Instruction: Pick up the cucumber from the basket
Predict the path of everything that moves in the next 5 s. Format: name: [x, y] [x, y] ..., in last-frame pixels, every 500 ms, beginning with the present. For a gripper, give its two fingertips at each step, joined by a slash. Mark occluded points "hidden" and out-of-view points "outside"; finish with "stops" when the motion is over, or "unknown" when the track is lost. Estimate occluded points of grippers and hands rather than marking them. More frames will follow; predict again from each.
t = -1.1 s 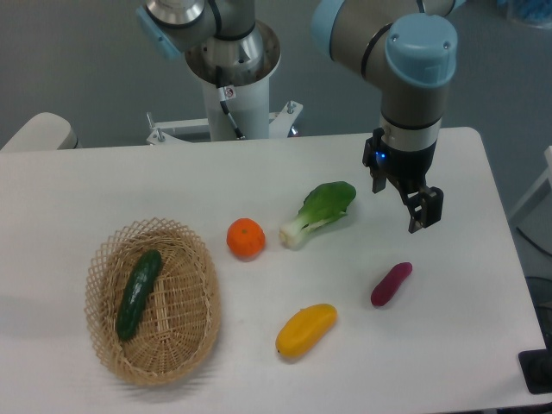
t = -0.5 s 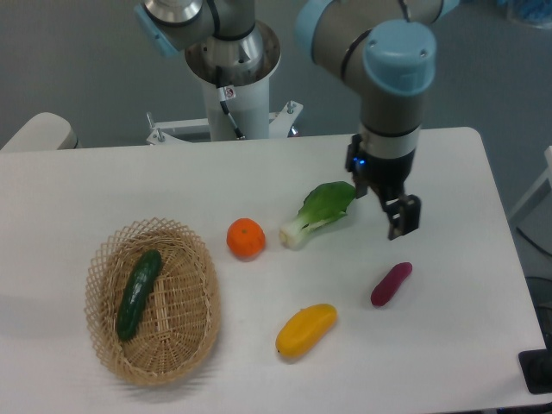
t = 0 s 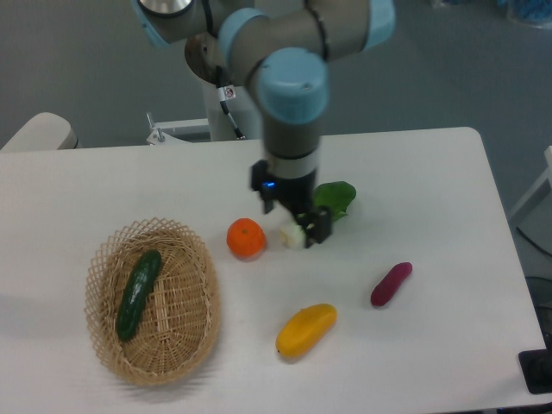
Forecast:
dark green cucumber: [138, 294] [138, 294] [138, 294] [138, 294] [138, 294] [138, 294] [135, 296] [150, 306] [170, 320] [241, 316] [340, 282]
gripper: [314, 242]/[276, 211] [226, 248]/[180, 230] [182, 260]/[137, 244] [173, 274]/[129, 258] [165, 278]/[124, 261] [160, 281]/[119, 264] [154, 281]/[127, 269] [148, 280]/[134, 274] [160, 300]/[143, 294] [256, 295]/[239, 287] [359, 268]/[343, 258]

